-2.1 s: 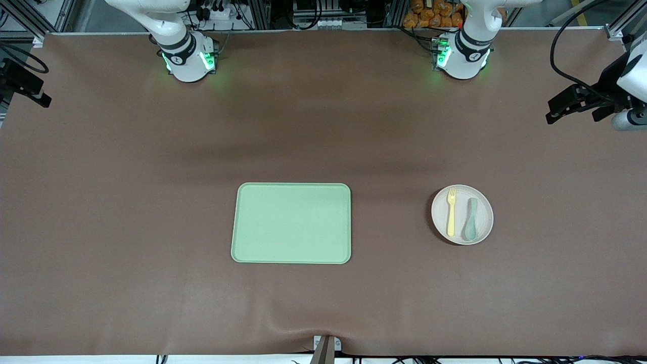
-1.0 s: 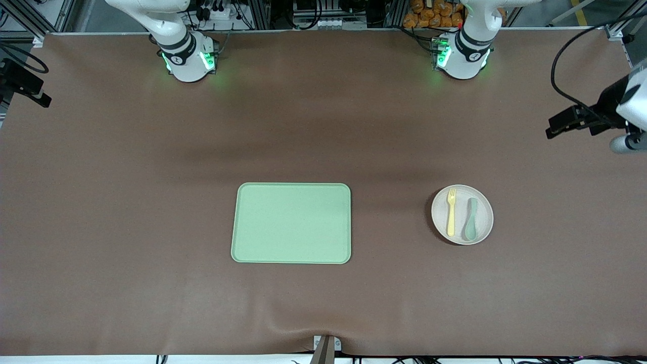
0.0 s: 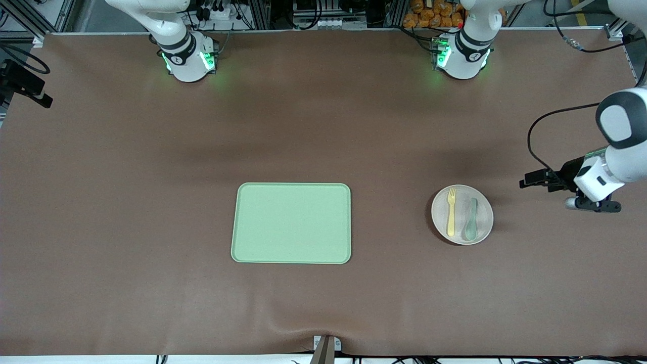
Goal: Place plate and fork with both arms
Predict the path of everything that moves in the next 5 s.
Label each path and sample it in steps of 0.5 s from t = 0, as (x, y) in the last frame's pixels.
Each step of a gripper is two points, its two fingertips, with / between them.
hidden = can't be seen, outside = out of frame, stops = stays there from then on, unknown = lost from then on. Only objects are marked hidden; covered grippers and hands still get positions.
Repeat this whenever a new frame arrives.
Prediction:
round beige plate: (462, 214) (462, 214) (462, 214) (462, 214) (462, 214) (461, 214) (456, 214) (449, 214) (419, 216) (362, 213) (333, 215)
yellow fork: (451, 211) (451, 211) (451, 211) (451, 211) (451, 211) (450, 211) (445, 211) (439, 211) (411, 212) (356, 209) (328, 212)
grey-green spoon: (471, 219) (471, 219) (471, 219) (471, 219) (471, 219) (470, 220) (466, 221) (459, 221) (430, 222) (374, 218) (345, 219)
robot's left gripper: (522, 185)/(548, 189) (505, 202)/(528, 207) (492, 212)/(506, 215) (488, 217)/(500, 219) (484, 217)/(492, 219) (485, 218)/(487, 218) (484, 217)/(485, 217) (479, 219)/(480, 219) (455, 221)/(456, 221) (387, 213)/(389, 214) (354, 215)/(355, 215)
robot's right gripper: (6, 103)/(51, 105) (6, 103)/(51, 105) (6, 103)/(51, 105) (7, 104)/(52, 106) (7, 104)/(52, 106) (8, 104)/(53, 106) (8, 103)/(53, 106) (8, 103)/(52, 106) (8, 103)/(53, 106) (8, 104)/(53, 107) (21, 111)/(65, 112)

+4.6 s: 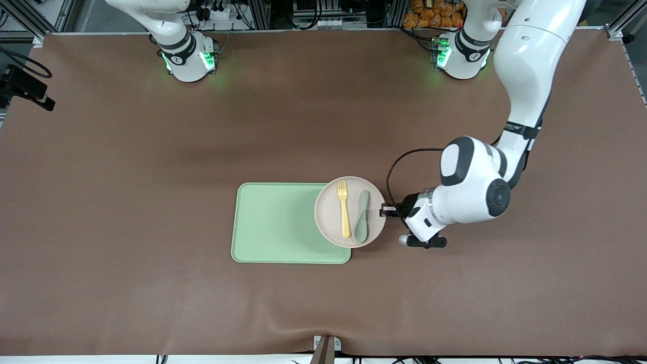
round beige plate: (350, 212) (329, 215) (309, 218) stops
yellow fork: (344, 208) (324, 212) (305, 216) stops
grey-green spoon: (362, 217) (341, 220) (320, 222) stops
robot's left gripper: (380, 213)/(381, 213) (348, 215)/(350, 215) (336, 219)/(337, 219) (336, 222)/(338, 222) (327, 226)/(345, 228) (359, 229)/(388, 231) (437, 216)/(469, 213) (503, 194)/(541, 191) (553, 168)/(595, 165) (549, 150)/(591, 148) (528, 135)/(570, 135)
robot's right gripper: (10, 105)/(54, 108) (27, 114)/(70, 115) (44, 129)/(85, 128) (50, 136)/(90, 134) (69, 142)/(108, 138) (110, 158)/(147, 152) (169, 187)/(204, 183) (232, 204)/(263, 200) (268, 216)/(294, 211) (285, 221)/(305, 216) (297, 219)/(313, 215)

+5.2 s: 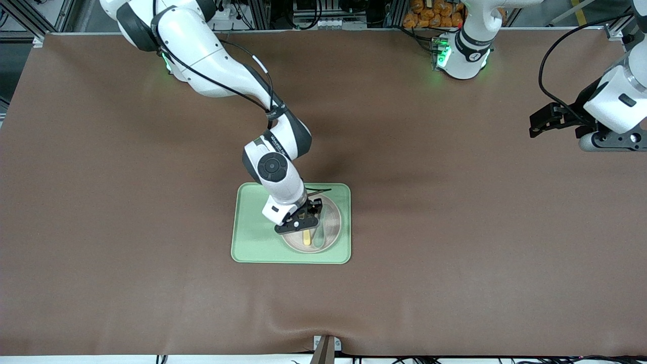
yellow fork: (305, 220) (305, 220) (305, 220) (304, 220) (268, 236) (260, 229) stops
robot's left gripper: (532, 134)/(574, 134) (535, 134)/(577, 134) (545, 134)/(587, 133) (549, 126)/(592, 124) stops
robot's right gripper: (299, 219)/(313, 216) (300, 220)/(309, 218) (301, 219)/(309, 218) (302, 219)/(306, 218) (267, 232)/(272, 232) (257, 226)/(261, 226) (254, 222)/(266, 223) (223, 212)/(251, 215) (179, 198)/(210, 205) (132, 191)/(164, 193) (113, 182)/(145, 180)

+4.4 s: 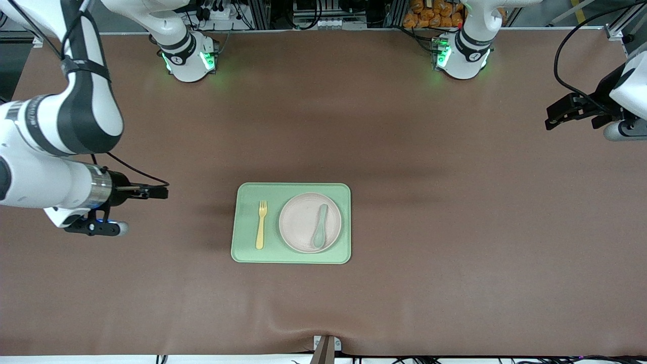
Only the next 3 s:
robot's right gripper: (136, 192)/(168, 195) (114, 184)/(146, 182) (109, 175)/(141, 172) (78, 159)/(114, 156) (46, 132)/(88, 129) (39, 135)/(82, 132) (16, 135)/(63, 128)

